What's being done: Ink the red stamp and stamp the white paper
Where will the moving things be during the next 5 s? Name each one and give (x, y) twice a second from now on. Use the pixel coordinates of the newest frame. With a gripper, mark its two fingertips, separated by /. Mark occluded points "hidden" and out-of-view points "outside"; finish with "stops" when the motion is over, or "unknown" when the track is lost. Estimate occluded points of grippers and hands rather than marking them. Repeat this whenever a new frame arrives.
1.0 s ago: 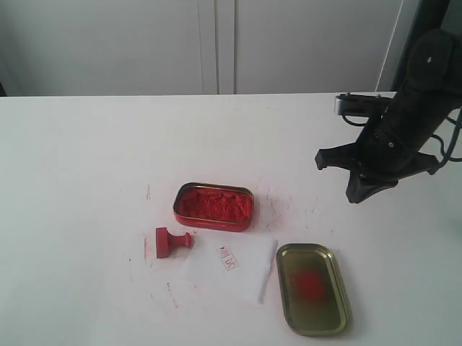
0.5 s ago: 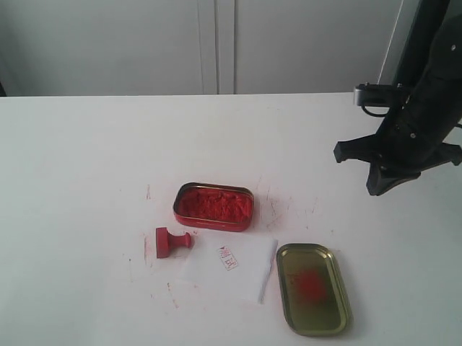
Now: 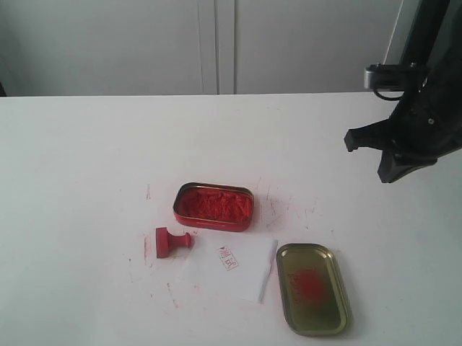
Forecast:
robot's right gripper: (378, 183)/(378, 183) (389, 195)/(389, 195) (407, 192)/(407, 192) (447, 181)/(447, 181) outside outside outside outside outside outside outside

